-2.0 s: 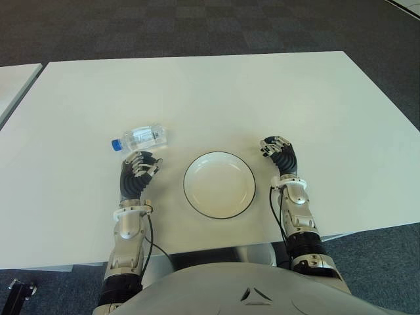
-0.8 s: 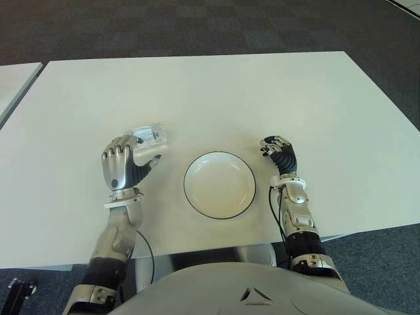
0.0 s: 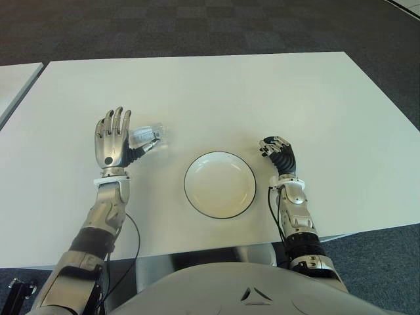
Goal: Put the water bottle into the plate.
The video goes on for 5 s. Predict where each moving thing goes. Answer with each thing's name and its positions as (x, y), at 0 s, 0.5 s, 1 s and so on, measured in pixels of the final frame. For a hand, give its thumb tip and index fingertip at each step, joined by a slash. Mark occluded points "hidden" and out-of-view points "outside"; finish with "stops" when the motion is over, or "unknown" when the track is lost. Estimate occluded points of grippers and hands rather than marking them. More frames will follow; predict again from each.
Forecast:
clear water bottle with blue cap: (141, 138) (141, 138) (140, 137) (139, 135) (142, 135) (147, 133) (150, 132) (152, 131) (152, 130) (152, 129) (148, 128)
left robot hand: (159, 139)/(129, 111) (157, 136)/(129, 109) (155, 137)/(130, 111) (152, 140)/(131, 118) (155, 141)/(136, 118) (160, 141)/(142, 118) (163, 141)/(145, 117) (163, 142)/(147, 116) (162, 141)/(146, 118) (161, 140)/(141, 122) (159, 138)/(137, 123)

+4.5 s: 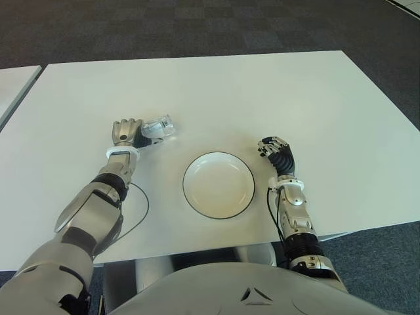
clear water bottle with blue cap: (152, 129) (148, 128) (144, 127) (140, 127) (139, 127) (144, 122) (155, 112) (167, 102) (192, 113) (210, 131) (214, 148)
left robot hand: (161, 140)/(141, 122) (159, 138)/(137, 124) (157, 136)/(133, 125) (154, 133)/(129, 127) (153, 134)/(129, 128) (159, 130)/(133, 123) (170, 124)/(144, 110) (182, 118)/(155, 98) (206, 131)/(181, 103) (221, 149)/(201, 118) (222, 165)/(207, 135)

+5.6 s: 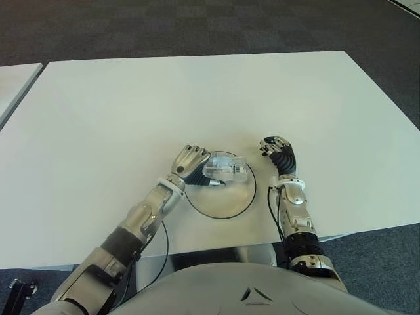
clear water bottle with blue cap: (219, 169) (219, 169) (219, 171) (223, 177) (224, 181) stops
left robot hand: (224, 184)/(214, 154) (224, 184)/(215, 155) (225, 187)/(217, 156) (227, 193)/(224, 159) (227, 197)/(231, 156) (229, 195)/(232, 153) (230, 193)/(233, 150) (231, 190)/(232, 146) (232, 187)/(231, 143) (232, 184)/(229, 140) (209, 167)/(199, 125)

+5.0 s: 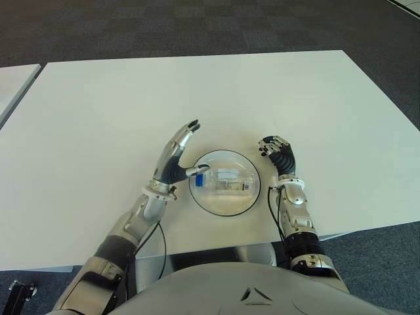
left robot hand: (209, 167)/(199, 125) (160, 149)/(144, 117) (131, 154)/(116, 128) (132, 151)/(112, 137) (139, 153)/(124, 144) (141, 157)/(131, 148) (146, 154)/(138, 150) (154, 154)/(144, 149) (159, 151)/(150, 146) (154, 147)/(146, 143) (157, 146)/(149, 143)

